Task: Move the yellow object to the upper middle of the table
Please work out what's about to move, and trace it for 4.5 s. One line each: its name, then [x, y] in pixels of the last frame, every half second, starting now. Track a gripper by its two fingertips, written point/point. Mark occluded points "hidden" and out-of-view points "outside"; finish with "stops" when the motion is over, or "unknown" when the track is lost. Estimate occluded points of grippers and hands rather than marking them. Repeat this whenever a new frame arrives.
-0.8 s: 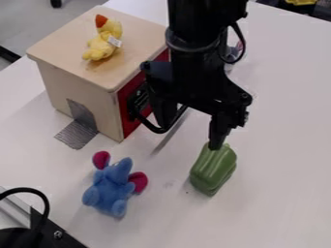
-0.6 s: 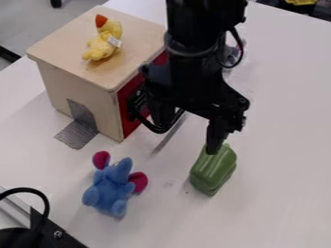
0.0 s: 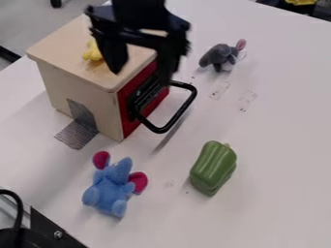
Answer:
yellow plush duck: [104, 39] [104, 39] [102, 38] [99, 37] [98, 37] [110, 34] [159, 34] [239, 45] [257, 66] [254, 95]
black robot gripper: [116, 73]/[164, 86] [100, 41]/[141, 53] [90, 40]/[127, 51] [79, 41]/[115, 52] [76, 51]/[109, 60] [95, 51]/[112, 56] [146, 54]/[157, 56] [224, 62]/[235, 65] [244, 80]/[261, 85] [238, 86]/[272, 95]

